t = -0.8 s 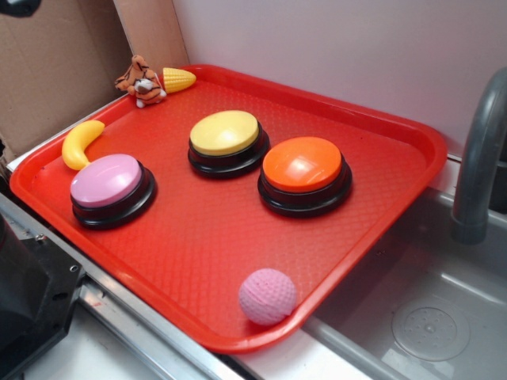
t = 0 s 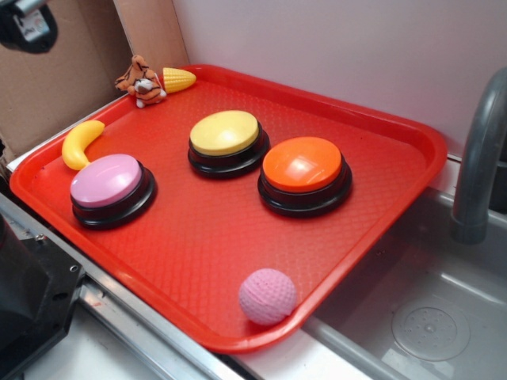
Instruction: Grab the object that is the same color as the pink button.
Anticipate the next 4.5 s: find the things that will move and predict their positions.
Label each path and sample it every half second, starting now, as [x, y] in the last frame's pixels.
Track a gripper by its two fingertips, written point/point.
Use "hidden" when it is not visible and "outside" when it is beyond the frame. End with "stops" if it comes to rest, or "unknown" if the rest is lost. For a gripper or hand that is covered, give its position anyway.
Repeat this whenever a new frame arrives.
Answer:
pink textured ball: [268, 297] [268, 297] [268, 297] [268, 297] [268, 297] [260, 289] [251, 280] [215, 231] [139, 142] [88, 101]
robot's right gripper: [5, 38]/[45, 45] [58, 71]/[110, 73] [152, 139]/[212, 145] [212, 212]/[272, 223] [238, 257]/[300, 272] [246, 290]/[306, 316] [247, 293]/[294, 314] [217, 228]/[254, 243] [142, 144]/[175, 151] [83, 98]/[111, 102]

